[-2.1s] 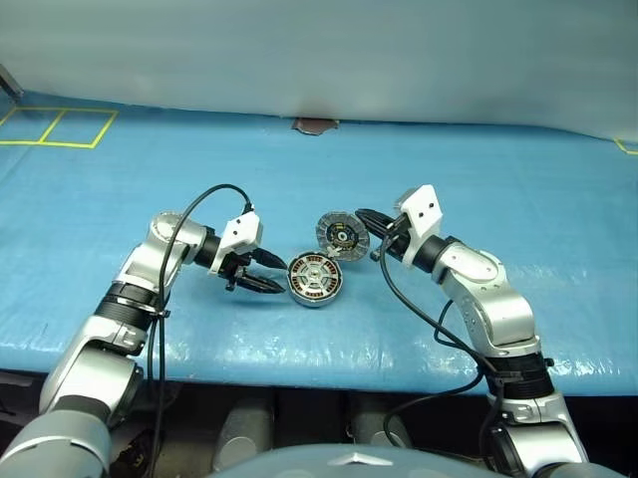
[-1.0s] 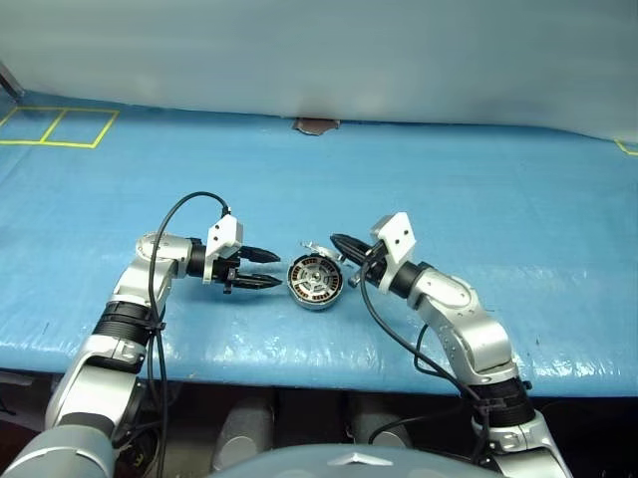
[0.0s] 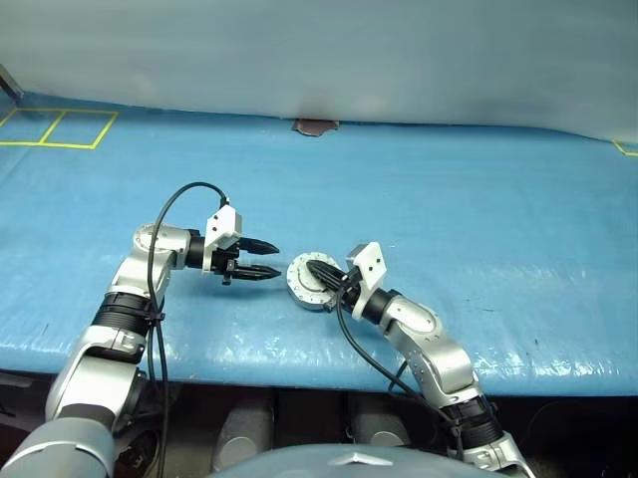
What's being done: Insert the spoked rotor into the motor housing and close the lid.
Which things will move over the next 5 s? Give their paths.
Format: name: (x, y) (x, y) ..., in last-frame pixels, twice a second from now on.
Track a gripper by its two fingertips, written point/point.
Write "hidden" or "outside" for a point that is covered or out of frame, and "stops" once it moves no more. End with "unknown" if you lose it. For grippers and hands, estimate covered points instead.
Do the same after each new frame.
left gripper: (280, 251)/(282, 273) (283, 253)/(284, 275) (284, 253)/(285, 275) (283, 254)/(284, 276) (283, 254)/(283, 277) (283, 256)/(282, 280) (285, 258)/(284, 282) (282, 263)/(281, 288) (282, 262)/(281, 286) (283, 261)/(284, 277) (287, 267)/(287, 270)
right gripper: (306, 264)/(308, 261) (304, 265)/(306, 262) (303, 267)/(311, 259) (298, 271)/(317, 253) (297, 273)/(326, 248) (296, 281)/(323, 255) (297, 281)/(319, 258) (297, 282)/(319, 259) (295, 280)/(317, 258) stops

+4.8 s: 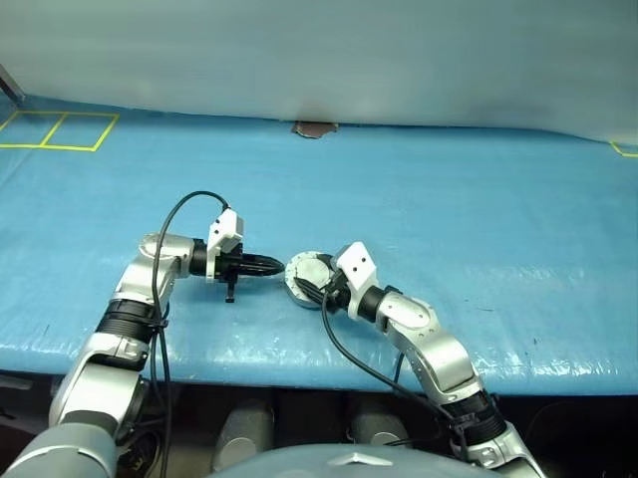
round grey motor housing with lid: (312, 279) (313, 279) (314, 280) (316, 280) (318, 280) (319, 280) (318, 280) (317, 279) (317, 278) (321, 273) (338, 252)
left gripper: (285, 266)/(285, 269) (290, 269)/(289, 272) (294, 271)/(294, 274) (297, 271)/(297, 273) (300, 270)/(300, 272) (303, 269)/(303, 272) (303, 268)/(303, 271) (301, 267)/(301, 270) (300, 266)/(300, 269) (292, 246)/(292, 249) (289, 224)/(290, 227)
right gripper: (294, 278)/(316, 256) (295, 278)/(317, 256) (293, 280)/(318, 256) (300, 270)/(331, 245) (325, 259)/(356, 247) (342, 274)/(361, 279) (337, 273)/(345, 288) (336, 272)/(341, 288) (337, 273)/(341, 286) (344, 268)/(348, 281) (362, 251)/(362, 266)

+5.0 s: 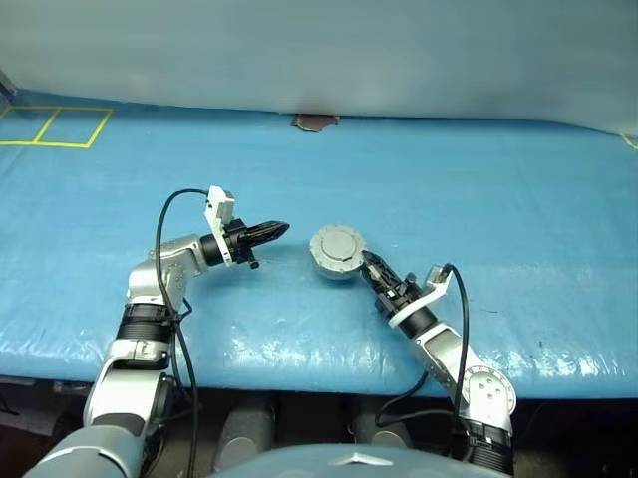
round grey motor housing with lid: (338, 252) (339, 234) (333, 225) (317, 230) (309, 235) (310, 236) (306, 236) (267, 219) (219, 203) (199, 204) (189, 206)
left gripper: (289, 224)/(290, 227) (290, 224)/(289, 228) (293, 226)/(291, 234) (300, 228)/(297, 245) (305, 227)/(302, 246) (312, 228)/(308, 245) (307, 227)/(304, 244) (266, 209)/(265, 226) (218, 191)/(219, 208) (196, 188)/(199, 204) (173, 190)/(177, 204)
right gripper: (362, 251)/(362, 266) (364, 233)/(364, 248) (360, 223)/(359, 238) (345, 226)/(345, 241) (336, 231)/(338, 246) (337, 232)/(339, 247) (339, 226)/(343, 244) (358, 221)/(362, 239) (354, 235)/(360, 252) (342, 245)/(350, 260) (338, 248)/(346, 263)

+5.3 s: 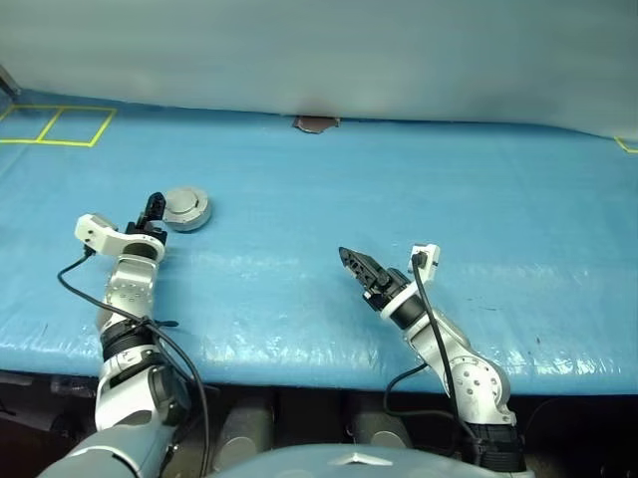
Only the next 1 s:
left gripper: (158, 192)/(163, 204) (206, 177)/(180, 181) (300, 268)/(280, 232)
right gripper: (339, 247)/(346, 262) (335, 256)/(353, 249) (371, 264)/(392, 251)

